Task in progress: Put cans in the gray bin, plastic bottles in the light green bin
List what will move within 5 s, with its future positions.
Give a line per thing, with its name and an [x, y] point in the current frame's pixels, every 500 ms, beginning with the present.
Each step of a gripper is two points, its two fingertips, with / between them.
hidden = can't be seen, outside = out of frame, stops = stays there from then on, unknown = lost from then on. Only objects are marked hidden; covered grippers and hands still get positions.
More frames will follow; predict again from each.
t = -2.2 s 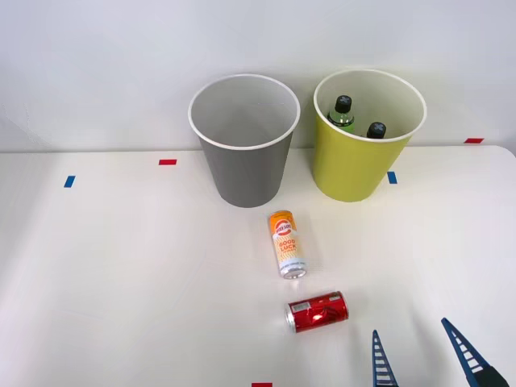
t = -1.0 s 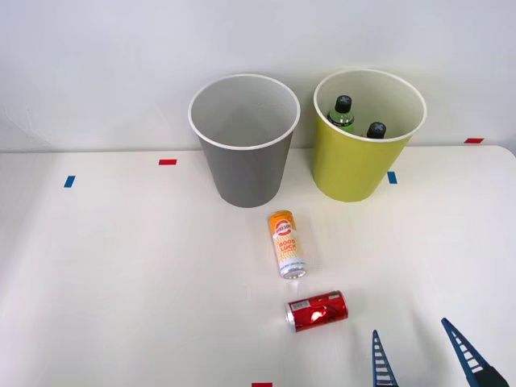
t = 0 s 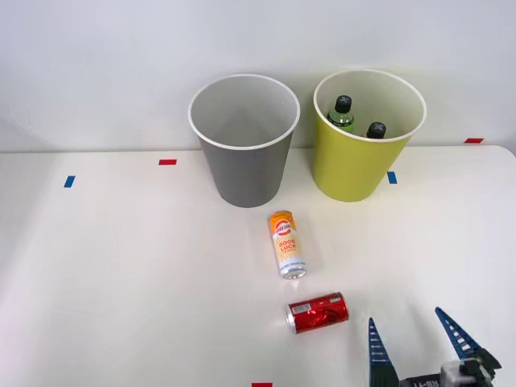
robot's right gripper: [374, 321]/[436, 312] [377, 289]/[436, 288] [383, 298]/[440, 315] [379, 277]/[419, 324] [364, 267]/[385, 325] [364, 280]/[389, 338] [341, 279]/[355, 342] [334, 286]/[360, 343] [312, 286]/[335, 342] [306, 286]/[327, 341] [301, 282]/[323, 335]

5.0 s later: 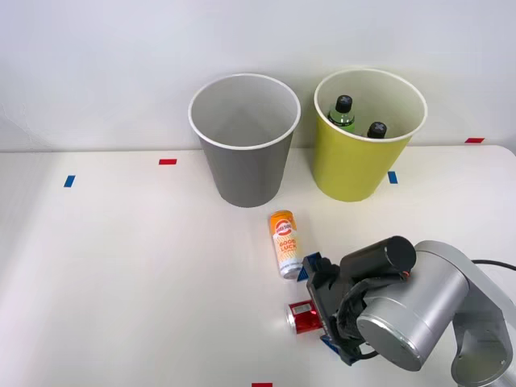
red soda can: [318, 314] [318, 314] [318, 312] [321, 307] [340, 291] [388, 261] [428, 242] [437, 213] [403, 167] [346, 104] [288, 62]
robot's right gripper: [301, 282]/[323, 335] [304, 284]/[326, 337] [310, 302]/[318, 317] [317, 307]/[317, 308] [334, 292]/[335, 292] [379, 257]/[380, 257] [424, 238]/[425, 239] [433, 207]/[434, 207] [396, 170]/[397, 170] [343, 90]/[344, 90] [278, 52]/[280, 52]

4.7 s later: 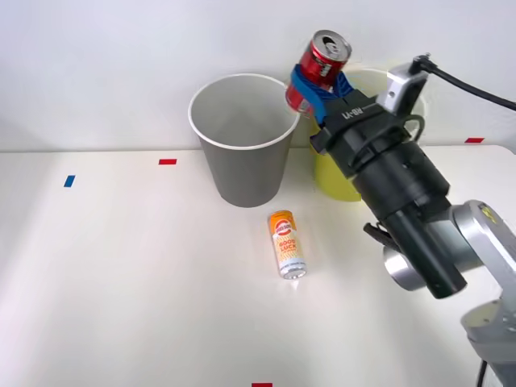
red soda can: [318, 73] [270, 56] [247, 72] [236, 123] hidden hidden hidden hidden hidden hidden hidden
robot's right gripper: [309, 65]/[311, 65] [261, 49]/[262, 49] [236, 44]/[237, 43] [219, 50]/[250, 40] [207, 54]/[259, 36] [210, 48]/[263, 28] [260, 68]/[316, 47] [330, 117]/[387, 106] [362, 147]/[417, 145] [386, 187]/[439, 191] [395, 224]/[456, 222]

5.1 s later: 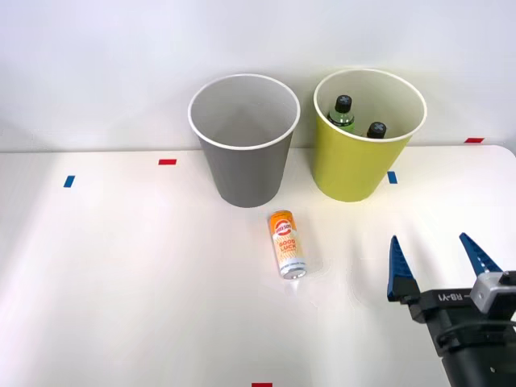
robot's right gripper: [398, 238]/[461, 236] [407, 273]/[470, 271] [392, 310]/[459, 299] [355, 329]/[415, 306] [345, 329]/[405, 305] [351, 336]/[412, 314] [352, 340]/[413, 320] stops

